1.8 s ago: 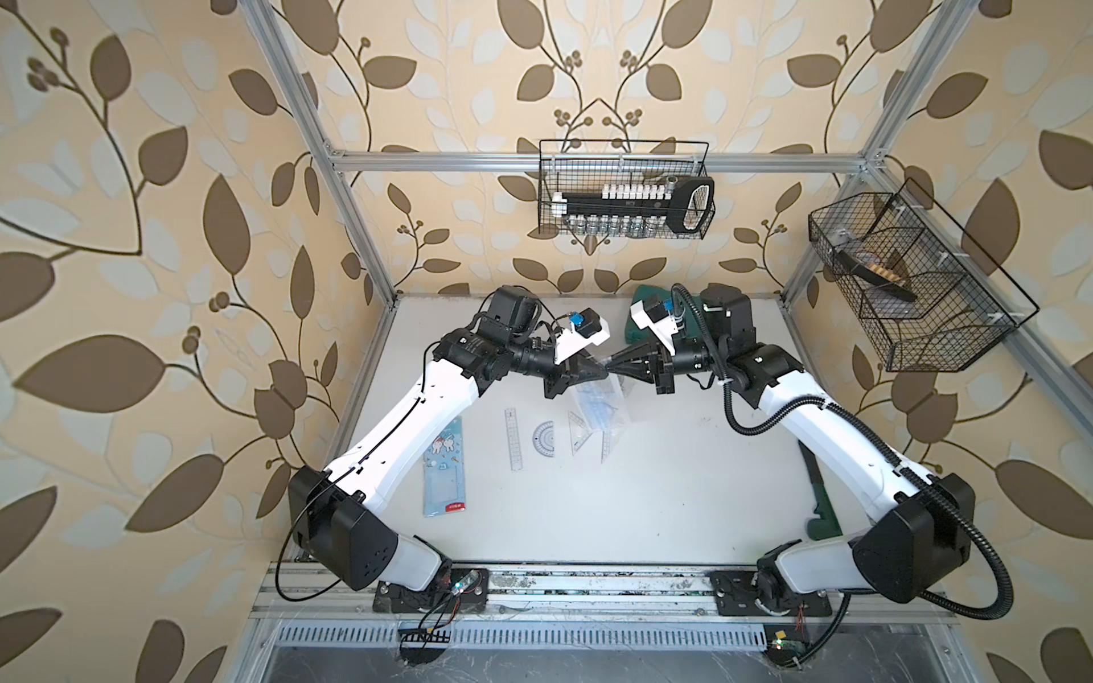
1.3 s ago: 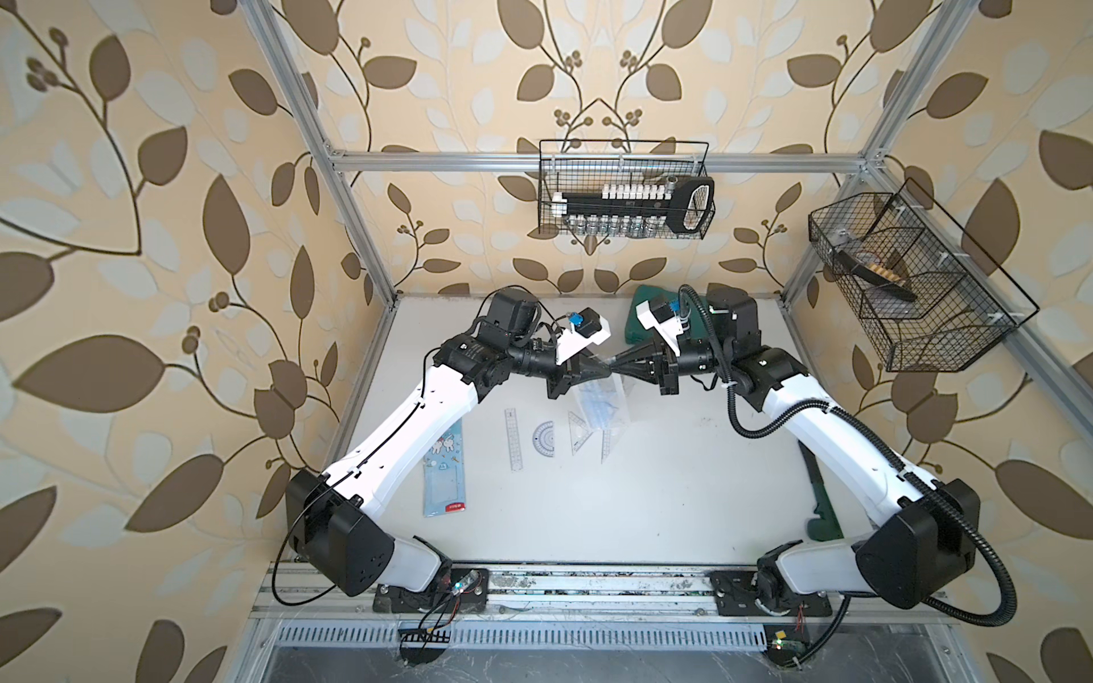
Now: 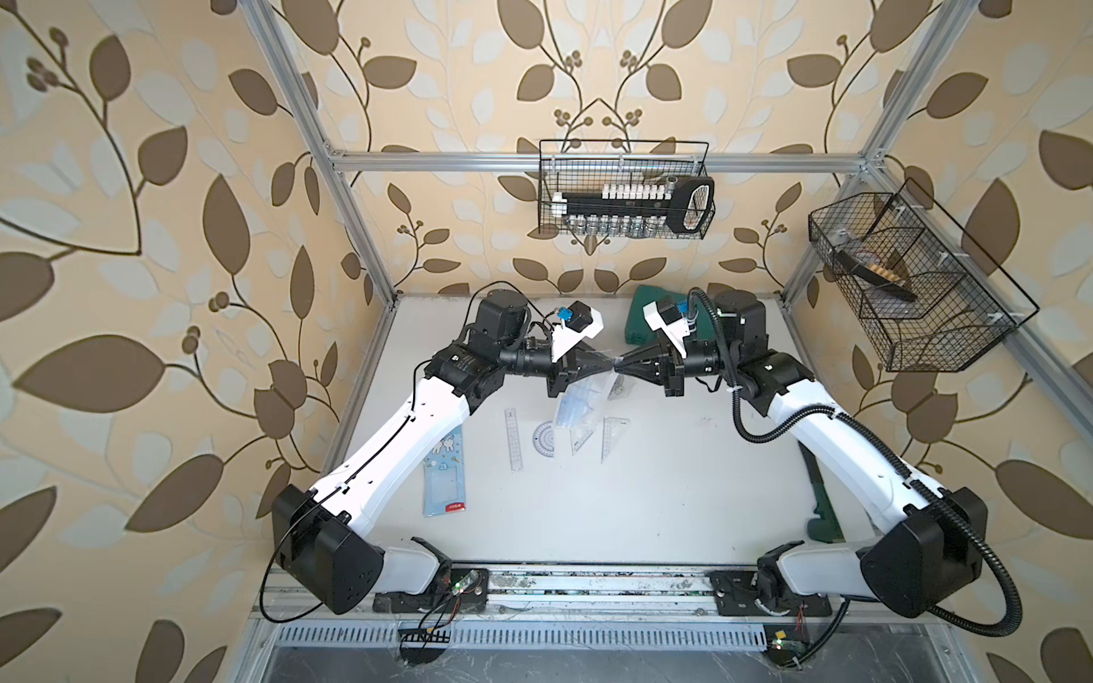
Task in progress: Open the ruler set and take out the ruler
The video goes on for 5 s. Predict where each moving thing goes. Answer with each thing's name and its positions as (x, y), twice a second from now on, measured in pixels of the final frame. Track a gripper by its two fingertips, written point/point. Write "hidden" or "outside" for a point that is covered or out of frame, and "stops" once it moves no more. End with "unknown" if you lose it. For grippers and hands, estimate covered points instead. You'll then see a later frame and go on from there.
clear plastic pouch: (586, 393) (587, 390) (588, 388) (589, 386) (589, 384) (590, 382) (586, 381) (583, 378) (582, 374) stops
narrow clear triangle ruler: (586, 394) (586, 393) (587, 391) (587, 389) (588, 387) (588, 386) (582, 384) (581, 381) (580, 378) stops
blue straight ruler: (576, 394) (576, 393) (577, 391) (577, 389) (578, 388) (580, 387) (574, 386) (571, 383) (570, 380) stops
robot's left gripper: (609, 362)/(610, 364) (609, 347)/(609, 349) (609, 348)/(609, 350) (609, 349)/(609, 351) (606, 344)/(606, 346) (607, 340)/(607, 342) (607, 339)/(607, 341) (605, 337)/(606, 339) (601, 326)/(602, 327) (601, 318)/(601, 320) (598, 312)/(599, 313)
robot's right gripper: (616, 365)/(616, 365) (619, 361)/(621, 349) (620, 353)/(622, 339) (615, 353)/(615, 342) (614, 349)/(614, 349) (611, 350)/(611, 349) (612, 344)/(612, 344) (612, 343)/(612, 342) stops

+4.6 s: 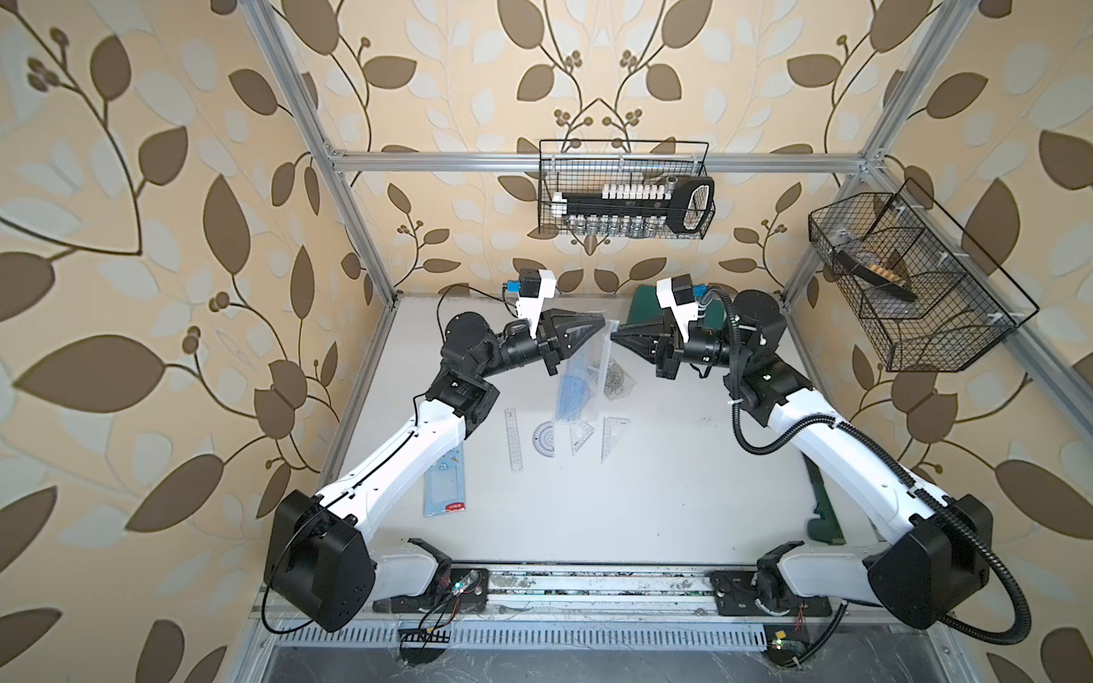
clear plastic pouch: (582, 369) (584, 364) (583, 361) (581, 356) (581, 349) (582, 342) (575, 318) (567, 297) (563, 306) (563, 324) (564, 340)
narrow clear triangle ruler: (579, 374) (580, 369) (579, 367) (577, 364) (578, 359) (579, 353) (574, 332) (567, 312) (562, 322) (561, 338) (562, 352)
wide clear triangle ruler: (576, 389) (577, 385) (576, 383) (574, 380) (575, 375) (576, 370) (574, 350) (571, 330) (566, 339) (563, 354) (562, 367)
clear blue protractor: (572, 394) (574, 391) (572, 388) (571, 386) (572, 382) (574, 377) (573, 358) (570, 339) (566, 347) (561, 362) (559, 374)
blue straight ruler: (570, 376) (572, 371) (571, 368) (569, 364) (569, 359) (569, 353) (563, 334) (555, 315) (550, 323) (549, 339) (550, 352)
robot's left gripper: (600, 317)/(601, 318) (599, 310)/(599, 312) (597, 307)/(597, 308) (594, 303)/(594, 305) (590, 293)/(590, 295) (579, 280)/(580, 281) (563, 247)/(563, 248) (553, 233)/(553, 234) (537, 237)/(537, 238) (548, 264)/(548, 265) (560, 279)/(560, 280)
robot's right gripper: (612, 335)/(612, 334) (608, 335)/(608, 334) (607, 335)/(607, 334) (606, 337)/(606, 336) (605, 339)/(605, 339) (605, 344)/(605, 343) (606, 356)/(606, 355) (607, 365)/(607, 364) (606, 363)/(610, 351) (613, 348)/(614, 346) (607, 346)/(607, 346)

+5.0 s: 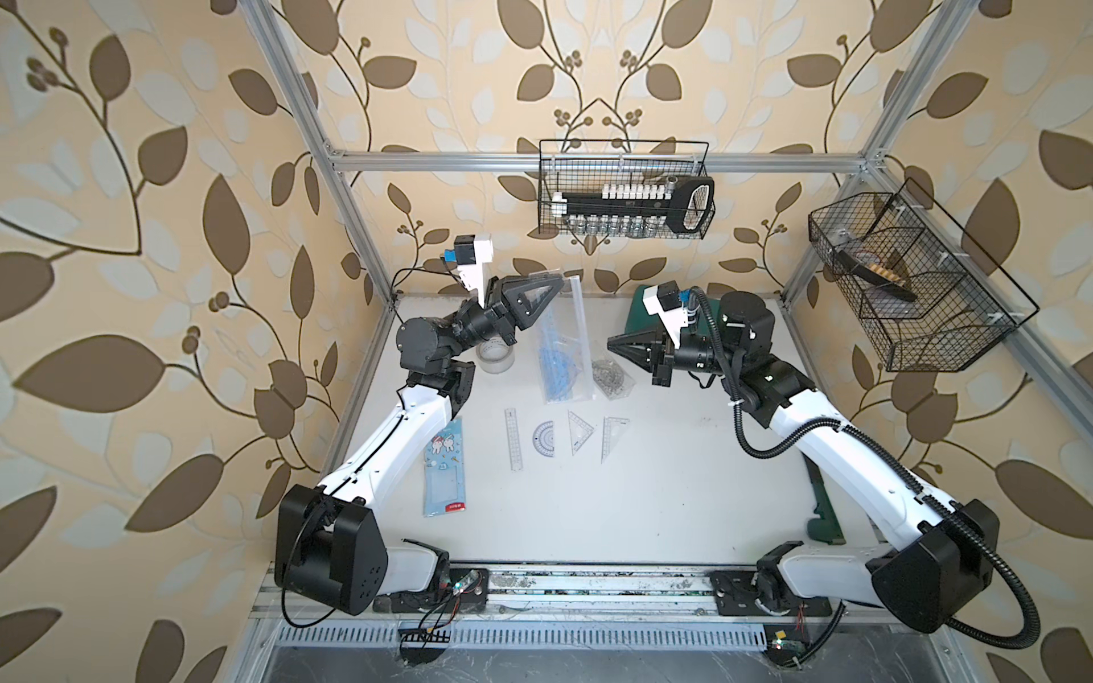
narrow clear triangle ruler: (562, 352) (565, 350) (565, 350) (565, 349) (566, 348) (567, 348) (567, 347) (568, 347) (569, 346) (571, 343) (578, 335)
robot's right gripper: (608, 345)/(608, 345) (595, 363)/(595, 363) (593, 363)/(593, 363) (594, 359)/(595, 358) (588, 361)/(588, 360) (585, 359)/(585, 359) (581, 352)/(581, 349) (580, 346)/(580, 343) (576, 343)/(576, 340) (577, 340)/(577, 340) (592, 326)/(592, 326)

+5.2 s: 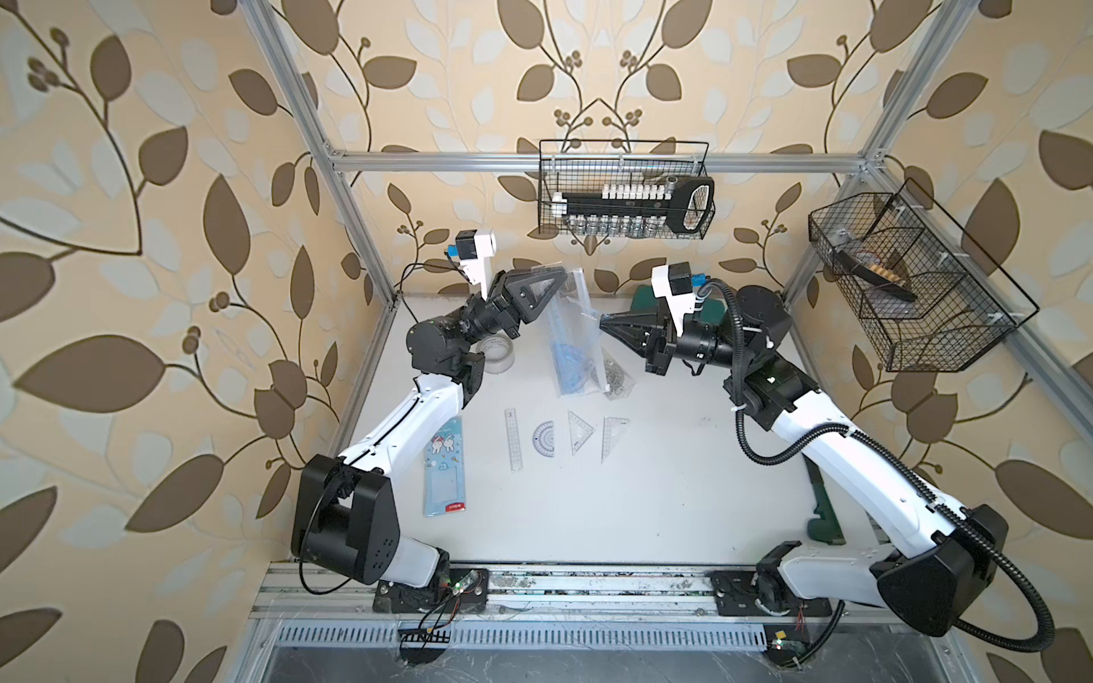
narrow clear triangle ruler: (582, 331) (601, 314) (634, 295) (653, 332) (673, 369) (680, 394) (673, 415) stops
robot's right gripper: (601, 323)/(601, 322) (619, 312)/(619, 311) (654, 292)/(654, 292) (678, 314)/(678, 314) (680, 366)/(681, 366) (690, 389)/(690, 389) (685, 407)/(686, 408) (694, 388)/(701, 393) (633, 345)/(634, 345) (602, 352)/(602, 352) (594, 352)/(594, 352)

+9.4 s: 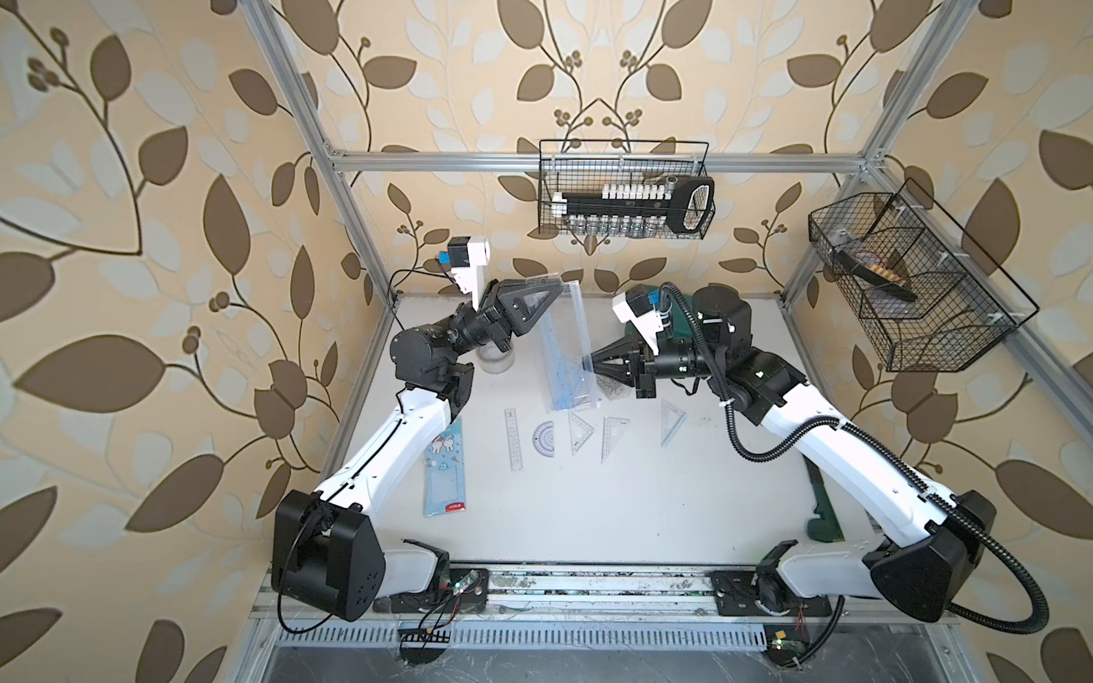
wide clear triangle ruler: (570, 376) (577, 367) (584, 359) (639, 327) (676, 348) (703, 377) (715, 396) (705, 406) stops
robot's right gripper: (584, 364)/(584, 364) (587, 355)/(587, 355) (594, 337)/(594, 337) (652, 300)/(652, 300) (697, 323)/(697, 322) (730, 362)/(730, 362) (739, 385)/(739, 386) (726, 396)/(727, 399) (719, 374)/(724, 380) (655, 342)/(659, 338) (608, 384)/(611, 375)

